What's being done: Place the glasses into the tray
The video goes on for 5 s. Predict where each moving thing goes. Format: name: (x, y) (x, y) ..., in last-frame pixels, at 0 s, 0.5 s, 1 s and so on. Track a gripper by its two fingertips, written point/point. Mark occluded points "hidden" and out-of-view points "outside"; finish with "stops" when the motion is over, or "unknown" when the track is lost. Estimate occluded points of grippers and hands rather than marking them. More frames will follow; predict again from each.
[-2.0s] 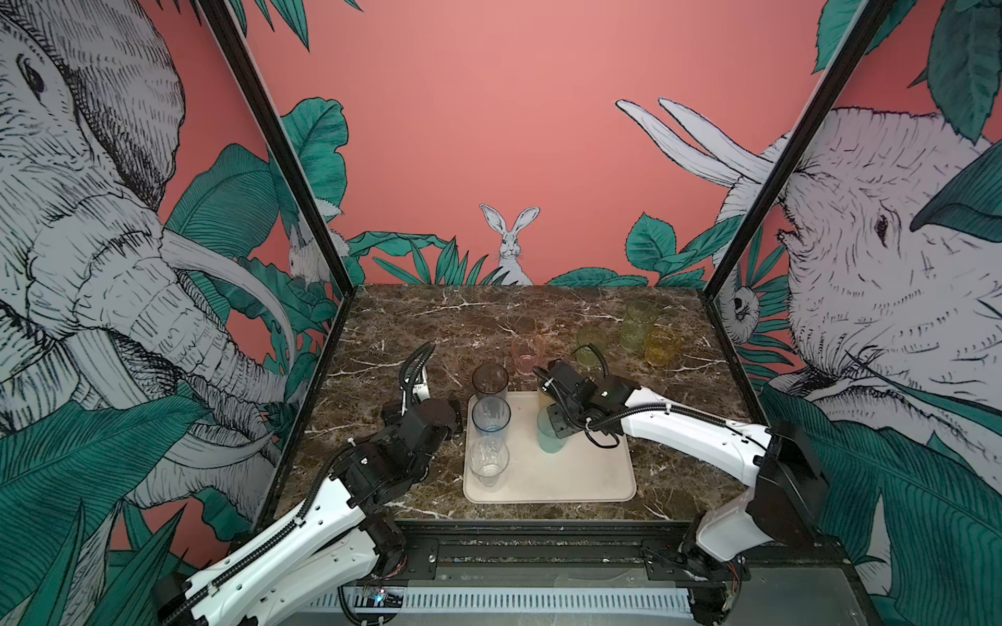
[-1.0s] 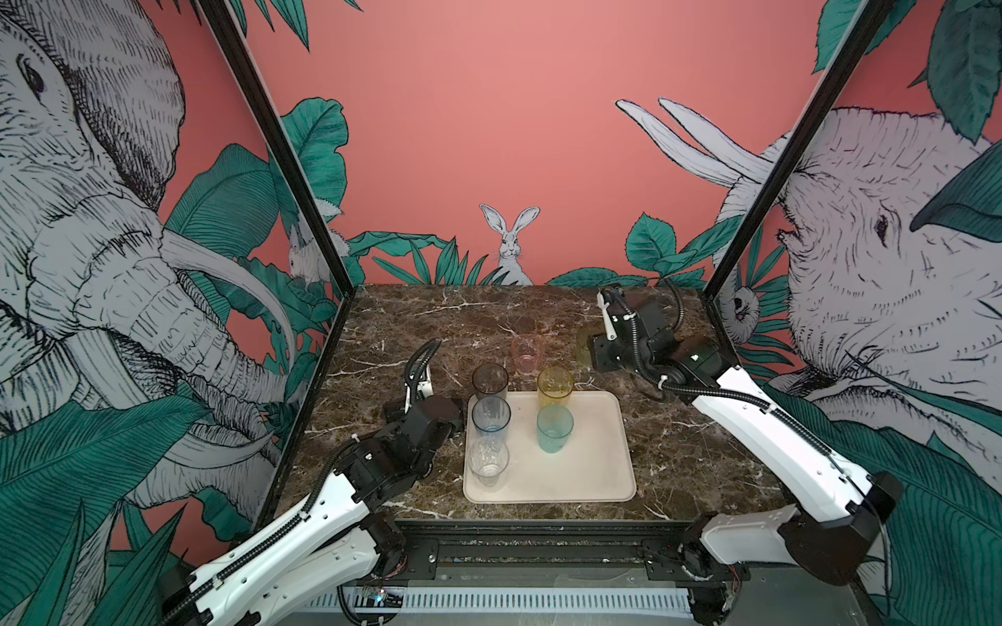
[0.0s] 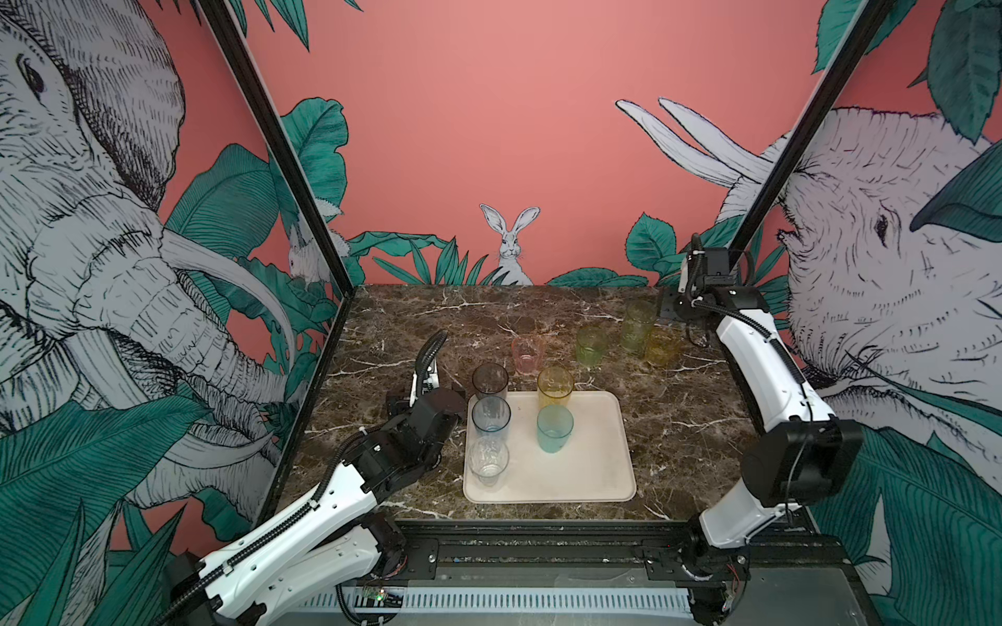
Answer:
tall green glass: (634, 329) (634, 329) (634, 329) (634, 329) (634, 329) (633, 329) (631, 327) (628, 324) (634, 310) (632, 308) (628, 332)
robot's right gripper: (657, 302)/(681, 308) (656, 302)/(678, 310) (647, 303)/(667, 311) (642, 307)/(659, 314) (640, 312)/(652, 318) (642, 313)/(650, 317) (643, 314)/(647, 316) (644, 317)/(645, 317) (655, 303)/(656, 303) (655, 303)/(656, 303) (652, 328)/(652, 328)

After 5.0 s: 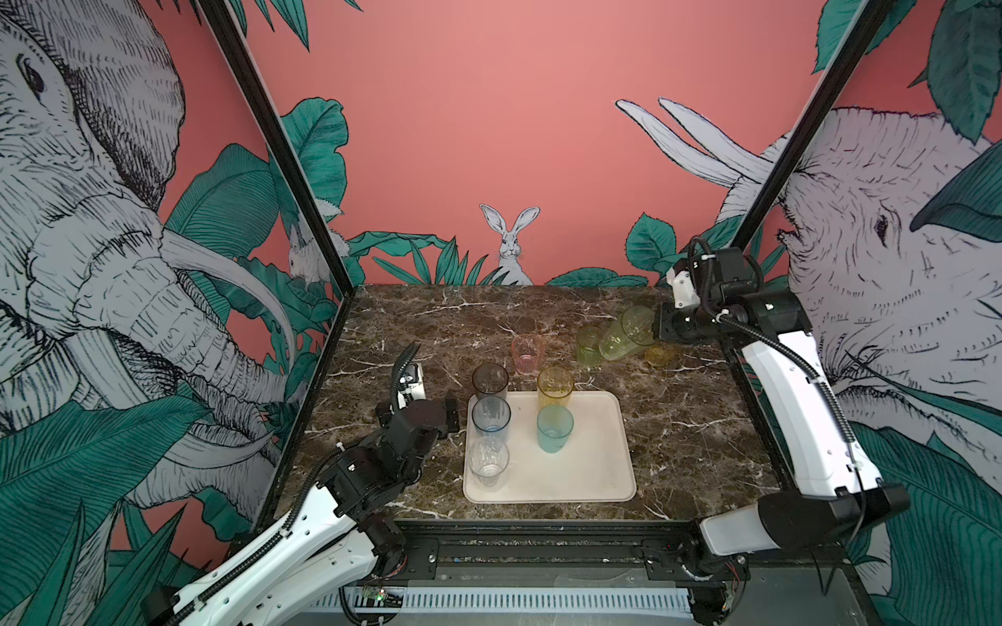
tall green glass: (628, 332) (627, 376) (626, 421) (601, 442) (573, 460) (557, 462) stops
robot's left gripper: (404, 396)/(451, 393) (406, 396)/(452, 393) (405, 398)/(451, 394) (405, 400)/(451, 395) (405, 402)/(450, 396) (402, 405)/(447, 399) (402, 406)/(447, 400) (402, 406)/(447, 400) (401, 406)/(446, 400) (395, 401)/(441, 394) (384, 398)/(432, 391)
robot's right gripper: (652, 328)/(652, 328) (657, 371)/(658, 371) (643, 415)/(644, 415) (618, 440)/(619, 440) (584, 452)/(585, 451) (568, 454)/(569, 453) (566, 451)/(567, 451) (560, 450)/(567, 448) (550, 433)/(564, 428) (560, 369)/(579, 363) (553, 325)/(574, 320)

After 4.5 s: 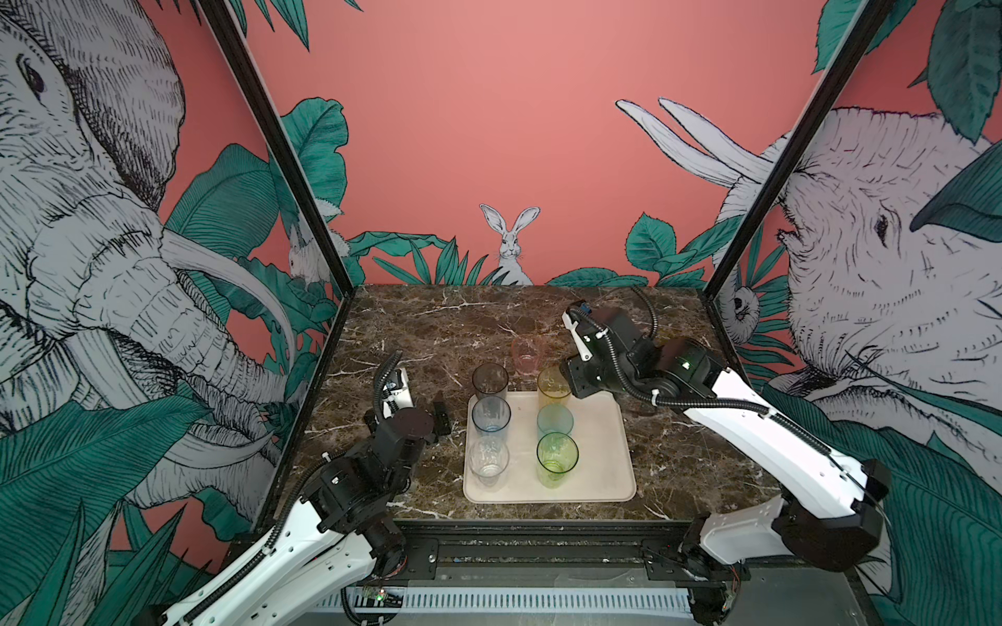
short pink glass: (526, 352) (526, 352) (526, 352) (526, 352) (526, 352) (526, 352) (524, 354) (520, 353) (527, 349) (546, 333) (567, 327)
robot's right gripper: (560, 369)/(579, 363) (553, 325)/(574, 320) (542, 315)/(560, 312) (528, 326)/(545, 323) (524, 334)/(540, 331) (523, 341)/(536, 339) (526, 343)/(531, 343) (529, 343)/(530, 343) (534, 336)/(535, 336) (554, 318)/(555, 317) (585, 313)/(586, 313)

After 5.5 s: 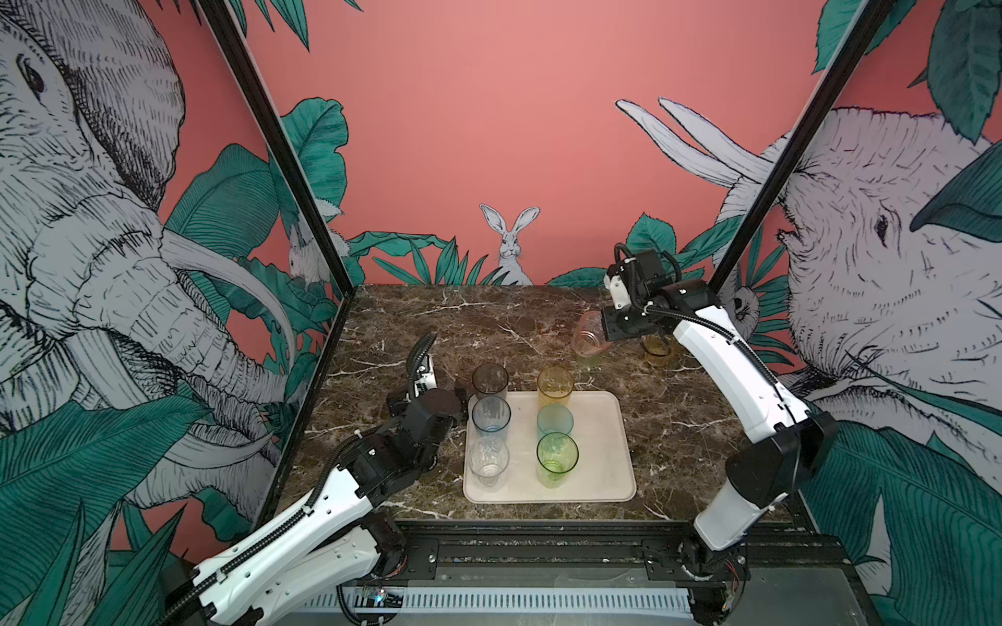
short pink glass: (590, 333) (596, 356) (602, 378) (605, 394) (603, 400) stops
robot's right gripper: (605, 327)/(606, 327) (616, 349)/(617, 348) (618, 371)/(620, 371) (618, 388)/(619, 388) (615, 399)/(616, 399) (609, 401)/(610, 401) (604, 395)/(606, 395) (603, 395)/(605, 395) (600, 395)/(608, 395) (599, 371)/(611, 371) (604, 327)/(619, 327)

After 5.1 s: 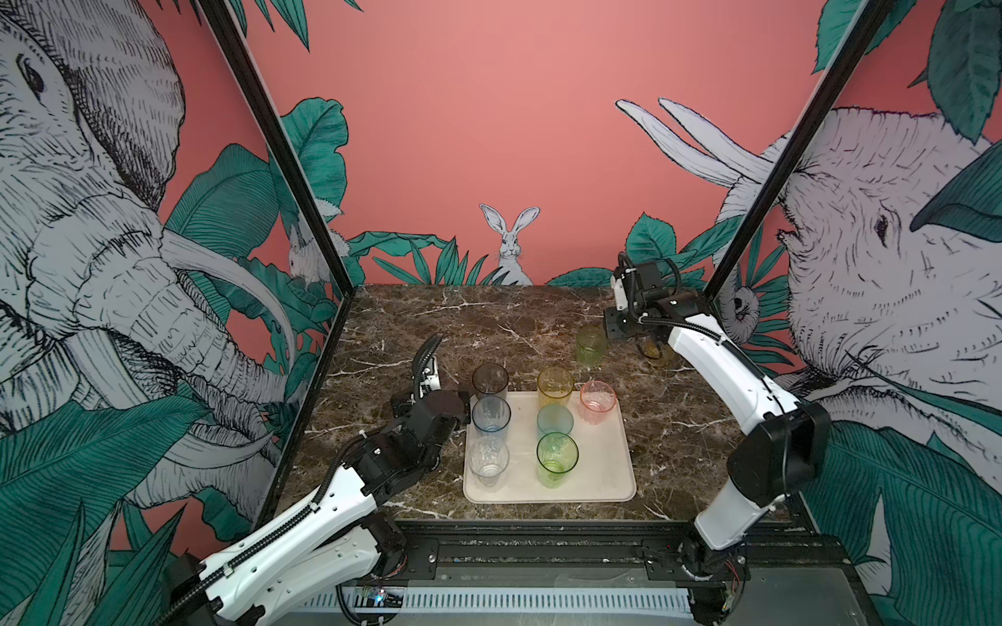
short green glass: (590, 346) (590, 346) (590, 346) (590, 346) (589, 346) (587, 346) (592, 343) (607, 339) (627, 362) (622, 404) (610, 438)
robot's left gripper: (414, 388)/(460, 386) (413, 388)/(459, 386) (412, 388)/(458, 385) (412, 389)/(458, 385) (414, 389)/(460, 386) (416, 390)/(461, 387) (418, 391)/(463, 387) (421, 391)/(466, 388) (406, 394)/(452, 388) (421, 406)/(465, 402) (426, 408)/(468, 404)
robot's right gripper: (601, 323)/(617, 323) (592, 322)/(609, 322) (589, 329)/(607, 329) (588, 330)/(606, 331) (590, 335)/(603, 336) (595, 337)/(596, 337) (602, 336)/(602, 336) (620, 332)/(621, 332) (642, 358)/(642, 358) (639, 400)/(640, 400) (622, 434)/(623, 434)

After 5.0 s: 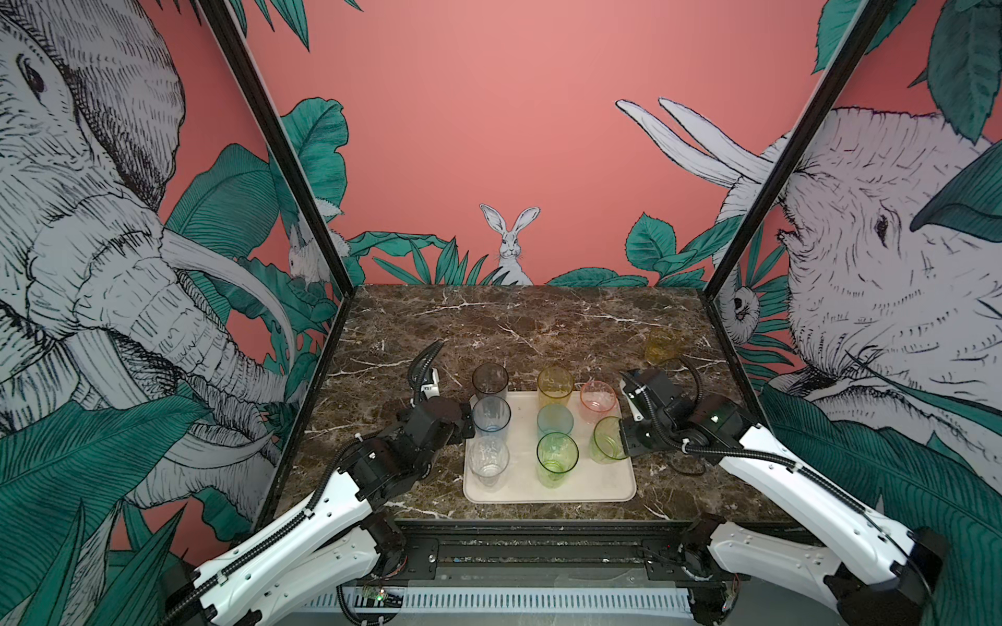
robot's right gripper: (621, 435)/(622, 435) (607, 442)/(608, 442) (604, 436)/(605, 436) (608, 430)/(609, 430) (609, 427)/(610, 427) (607, 424)/(609, 424) (604, 420)/(617, 419) (616, 384)/(635, 384) (640, 342)/(669, 346) (663, 326)/(691, 335) (667, 321)/(691, 332)

